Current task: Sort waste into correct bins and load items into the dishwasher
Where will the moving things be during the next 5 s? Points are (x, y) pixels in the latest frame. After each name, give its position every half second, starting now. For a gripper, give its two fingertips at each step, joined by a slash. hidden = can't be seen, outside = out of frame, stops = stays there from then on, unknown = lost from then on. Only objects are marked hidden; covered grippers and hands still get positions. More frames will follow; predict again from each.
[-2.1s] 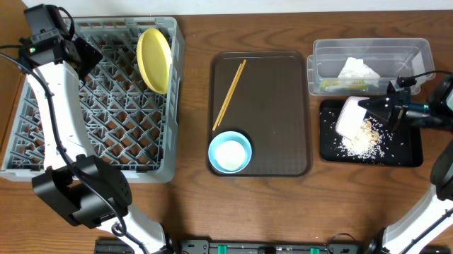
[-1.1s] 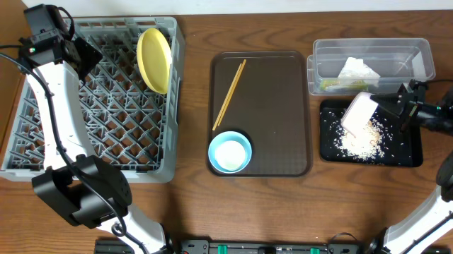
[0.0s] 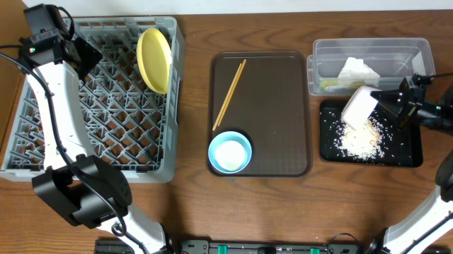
pale pink bowl: (360, 107) (329, 114) (290, 122) (275, 113) (269, 106) (257, 107) (250, 107) stops
robot's left gripper: (62, 86)/(87, 60) (62, 86)/(87, 60) (62, 86)/(87, 60) (62, 86)/(87, 60) (62, 86)/(87, 60) (62, 86)/(87, 60) (62, 86)/(87, 60) (62, 85)/(86, 59) (108, 85)/(128, 59) (171, 62)/(208, 56) (244, 77)/(280, 81)
robot's right gripper: (371, 95)/(371, 95) (340, 102)/(340, 102) (278, 117)/(278, 117) (264, 99)/(264, 99) (244, 108)/(244, 108) (240, 109)/(252, 109) (326, 73)/(366, 89) (429, 89)/outside stops

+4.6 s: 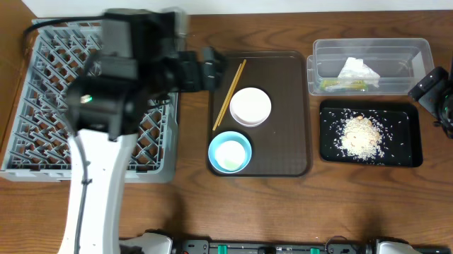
pale pink bowl: (250, 107) (250, 107) (250, 107) (250, 107) (254, 99) (263, 85) (256, 90) (250, 97) stops
robot's left gripper: (187, 63)/(225, 61) (247, 85)/(277, 88) (261, 105)/(280, 112) (257, 111)/(272, 117) (264, 119)/(265, 120) (273, 78)/(274, 78) (244, 56)/(245, 55) (214, 77)/(221, 72) (90, 91)/(118, 71) (27, 156)/(44, 118) (27, 156)/(44, 118)
robot's right gripper: (429, 89)/outside (429, 89)/outside (429, 89)/outside (429, 89)/outside (429, 89)/outside (429, 89)/outside (429, 89)/outside (429, 89)/outside (433, 79)/outside (360, 6)/(388, 30) (214, 95)/(241, 86)

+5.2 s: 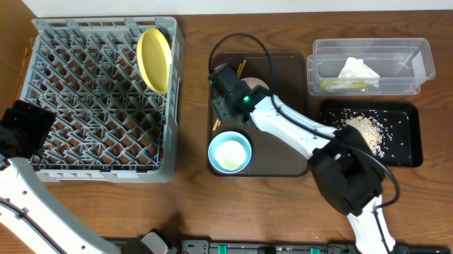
pale pink bowl: (250, 97) (245, 94) (189, 82) (124, 118) (106, 150) (120, 134) (130, 125) (136, 120) (142, 116) (151, 123) (151, 124)
robot's right gripper: (218, 104)/(236, 94) (231, 103)/(231, 103) (173, 72)/(173, 72) (108, 134)/(108, 134) (102, 166)/(102, 166) (118, 139)/(118, 139) (122, 134)/(122, 134) (125, 137)/(125, 136) (141, 113)/(145, 109) (157, 79)/(172, 73) (216, 112)/(239, 108)

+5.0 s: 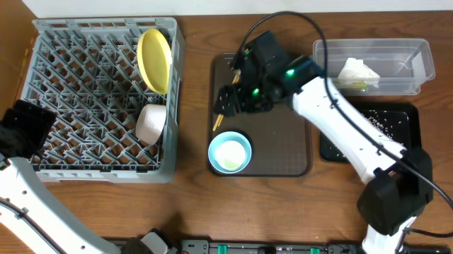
robot's left gripper: (27, 156)/(45, 118) (26, 156)/(45, 118) (27, 156)/(45, 118) (27, 156)/(45, 118) (27, 156)/(45, 118) (38, 151)/(52, 113) (117, 129)/(136, 106) (195, 138)/(221, 135) (205, 156)/(223, 153) (203, 153)/(220, 151) (210, 156)/(222, 155)
robot's right gripper: (216, 112)/(239, 108) (200, 151)/(232, 133) (200, 155)/(221, 143) (203, 151)/(227, 138) (275, 85)/(316, 84) (338, 74)/(379, 85) stops

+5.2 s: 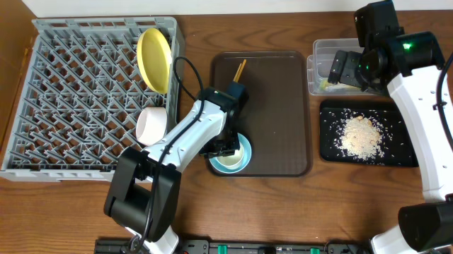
cream paper cup: (229, 152) (231, 152) (233, 153) (229, 152) (211, 144) hidden hidden (41, 92) (38, 98) (42, 102) (42, 102)
robot's left gripper: (211, 156)/(221, 155) (217, 158)/(224, 157) (221, 163)/(222, 163) (219, 161)/(220, 161) (196, 149)/(197, 149) (119, 108)/(121, 107) (49, 98)/(50, 97) (30, 99)/(31, 98) (30, 101)/(31, 101) (25, 102)/(34, 102) (41, 91)/(50, 91)

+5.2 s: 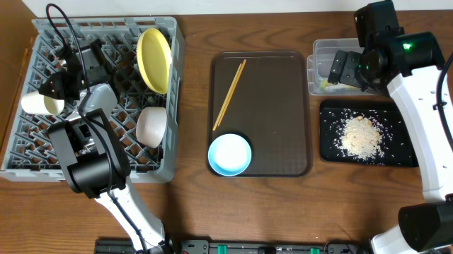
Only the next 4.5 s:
robot's left gripper: (41, 92)/(49, 92) (48, 88)/(55, 89) (73, 77)/(80, 79) (71, 75)/(82, 78) (58, 67)/(80, 63) (11, 87)/(25, 79) (4, 105)/(6, 103) (34, 100)/(35, 99) (36, 89)/(36, 88) (47, 91)/(47, 90)

